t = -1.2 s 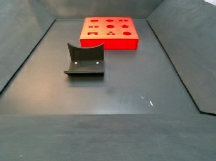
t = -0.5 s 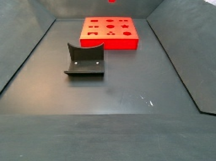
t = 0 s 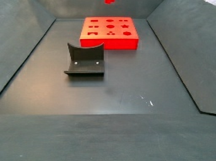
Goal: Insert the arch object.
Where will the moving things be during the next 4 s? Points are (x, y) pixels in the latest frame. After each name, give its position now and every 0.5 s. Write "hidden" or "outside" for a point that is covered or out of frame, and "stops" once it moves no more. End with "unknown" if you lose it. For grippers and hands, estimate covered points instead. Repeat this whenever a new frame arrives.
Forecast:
red arch peg: (109, 2) (105, 5) (100, 8) (95, 10) (91, 12) (88, 14) (90, 15) (90, 16) (91, 17)

